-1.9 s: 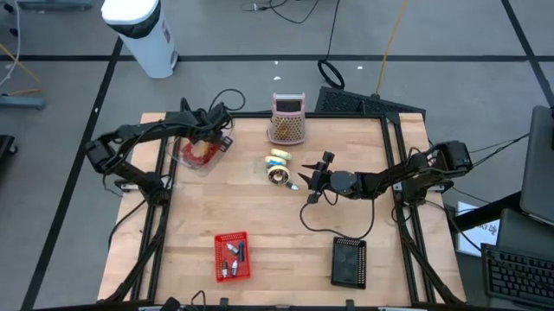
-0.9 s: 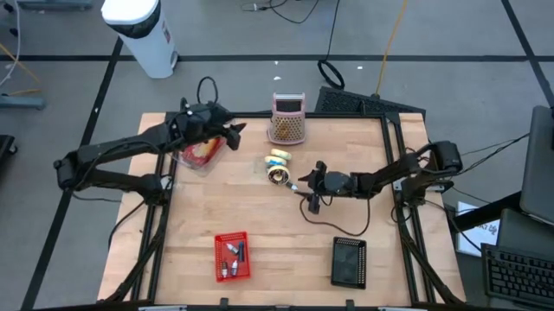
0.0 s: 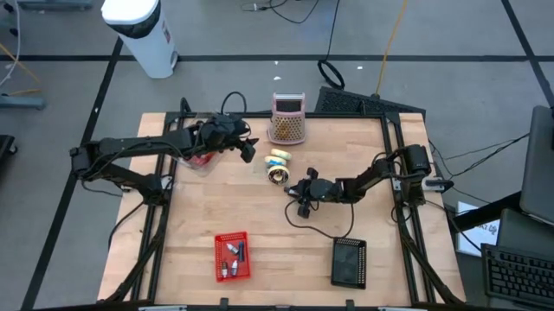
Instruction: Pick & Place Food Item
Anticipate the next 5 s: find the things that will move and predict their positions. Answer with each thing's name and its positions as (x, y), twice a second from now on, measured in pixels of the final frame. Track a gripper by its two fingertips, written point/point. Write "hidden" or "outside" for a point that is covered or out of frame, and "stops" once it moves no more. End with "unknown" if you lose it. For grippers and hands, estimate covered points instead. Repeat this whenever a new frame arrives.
small dark bottle with white cap: (292, 187) (292, 184) (294, 175) (294, 175) (292, 174) (289, 173) (280, 182) hidden hidden (229, 269) (229, 268)
robot's left gripper: (249, 129)/(258, 138) (259, 143)/(268, 149) (294, 168)/(298, 175) (294, 169)/(299, 175) (295, 171)/(298, 176) (295, 172)/(297, 174) (284, 173)/(284, 176) (243, 233)/(244, 237) (228, 258)/(228, 262) (227, 253)/(228, 261) (250, 228)/(248, 239)
robot's right gripper: (291, 191)/(292, 186) (288, 184)/(289, 180) (292, 173)/(293, 170) (292, 174)/(293, 170) (293, 172)/(294, 169) (293, 173)/(294, 169) (300, 176)/(302, 170) (313, 173)/(315, 167) (313, 172)/(315, 166) (313, 173)/(315, 166) (310, 167)/(313, 161)

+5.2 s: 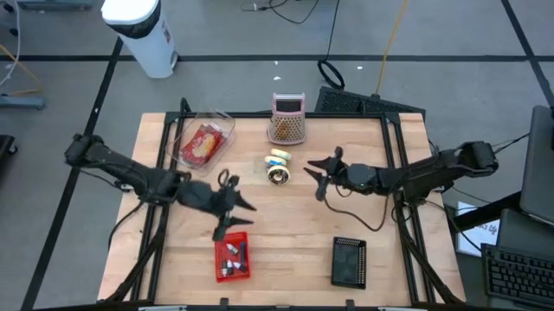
chocolate-iced donut: (278, 175) (278, 175) (276, 175) (275, 175) (277, 181) (316, 218) (337, 236) (350, 247) stops
robot's left gripper: (256, 210)/(254, 222) (261, 180)/(259, 190) (261, 173)/(260, 182) stops
robot's right gripper: (304, 167)/(306, 162) (291, 173)/(296, 163) (281, 179)/(286, 170) (280, 179)/(282, 174) (279, 182)/(279, 181) (323, 219)/(322, 218) (361, 254)/(361, 253) (356, 249)/(356, 248) (357, 250)/(358, 246) stops

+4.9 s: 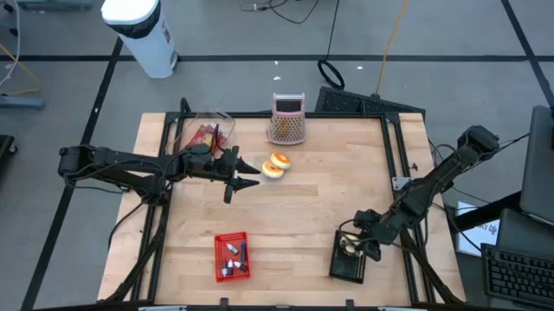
robot's left gripper: (261, 172)/(260, 182) (261, 172)/(260, 182) (261, 172)/(260, 182) (261, 172)/(260, 182) (261, 172)/(260, 182) (261, 172)/(260, 182) (261, 172)/(260, 182) (262, 164)/(260, 174) (255, 170)/(252, 180) (227, 165)/(227, 175) (228, 168)/(228, 177)
robot's right gripper: (356, 250)/(357, 243) (349, 237)/(350, 229) (331, 215)/(332, 206) (304, 174)/(308, 164) (280, 164)/(286, 150) (277, 169)/(281, 156) (278, 177)/(280, 163) (281, 172)/(284, 158) (280, 172)/(284, 159) (280, 171)/(284, 159) (275, 176)/(278, 163)

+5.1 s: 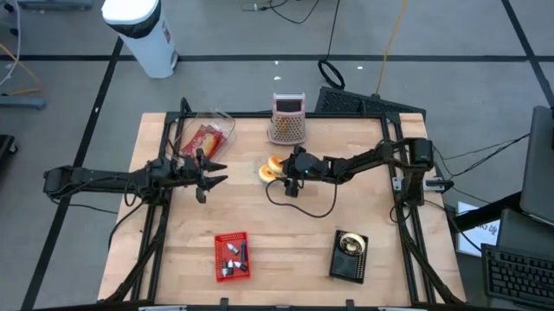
green-iced donut: (277, 164) (279, 162) (285, 158) (288, 161) (333, 202) (348, 247) (347, 265) (349, 262) (348, 258) (347, 256) (346, 260)
robot's right gripper: (276, 177)/(279, 164) (277, 173)/(280, 163) (282, 166)/(283, 161) (287, 168)/(287, 166) (333, 204)/(333, 203) (349, 245)/(349, 245) (347, 265)/(347, 265) (349, 263)/(348, 260) (349, 262)/(347, 257) (348, 259)/(348, 254) (349, 263)/(346, 254)

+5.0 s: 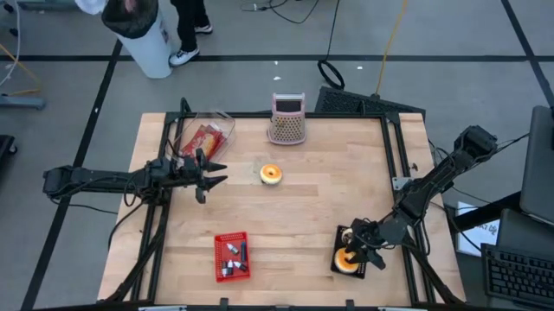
green-iced donut: (346, 260) (346, 260) (346, 260) (345, 260) (345, 259) (346, 258) (344, 259) (341, 261) (338, 263) (338, 269) (338, 268)
black plastic basket: (351, 252) (351, 252) (351, 252) (351, 252) (351, 252) (351, 250) (347, 252) (343, 255) stops
robot's right gripper: (349, 263)/(346, 254) (344, 256)/(335, 246) (328, 243)/(325, 228) (354, 269)/(352, 257) (353, 272)/(350, 261) (353, 269)/(351, 261) (356, 269)/(355, 268) (346, 262)/(346, 261) (342, 272)/(342, 272) (345, 281)/(345, 281) (344, 274)/(343, 273)

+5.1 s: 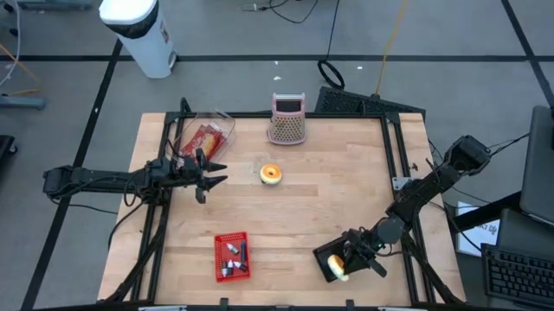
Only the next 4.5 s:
green-iced donut: (338, 268) (334, 269) (333, 255) stops
blue-iced donut: (271, 174) (271, 174) (271, 174) (271, 174) (271, 174) (271, 173) (276, 178) (299, 203) (323, 228) (343, 260)
robot's right gripper: (344, 275)/(343, 273) (346, 277)/(341, 271) (345, 276)/(340, 269) (326, 246)/(321, 236) (287, 189)/(288, 174) (269, 185)/(270, 171) (274, 182)/(275, 170) (275, 179)/(275, 177) (315, 220)/(315, 219) (345, 262)/(345, 261)

